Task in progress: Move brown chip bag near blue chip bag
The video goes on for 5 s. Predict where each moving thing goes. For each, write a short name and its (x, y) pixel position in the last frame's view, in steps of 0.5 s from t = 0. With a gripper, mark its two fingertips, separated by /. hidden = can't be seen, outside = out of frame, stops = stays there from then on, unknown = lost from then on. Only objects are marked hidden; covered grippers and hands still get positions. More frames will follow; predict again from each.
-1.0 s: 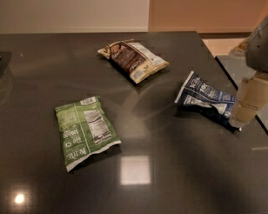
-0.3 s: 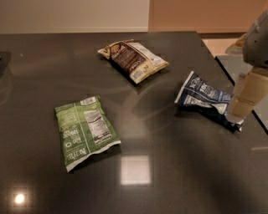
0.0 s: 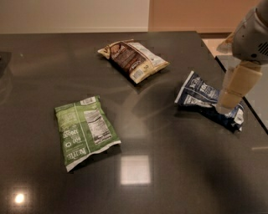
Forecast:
brown chip bag: (133, 60) (133, 60) (133, 60) (133, 60) (133, 60) (133, 60) (133, 60) (133, 60) (133, 60) (138, 58) (142, 56)
robot gripper: (222, 111)/(218, 49) (200, 95)/(202, 44) (180, 82)/(188, 39) (164, 72)/(176, 35) (151, 70)/(164, 36) (142, 70)/(155, 38) (138, 71)/(152, 41) (133, 72)/(149, 44) (134, 70)/(142, 54) (140, 67)/(146, 56) (146, 63)/(149, 58)

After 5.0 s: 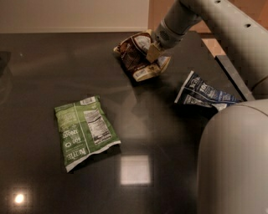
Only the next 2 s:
brown chip bag: (142, 56) (154, 57) (165, 57) (178, 59) (184, 61)
robot gripper: (146, 63)/(149, 58) (158, 62)/(161, 57) (170, 61)/(173, 56) (185, 62)/(186, 57) (190, 63)/(192, 58)

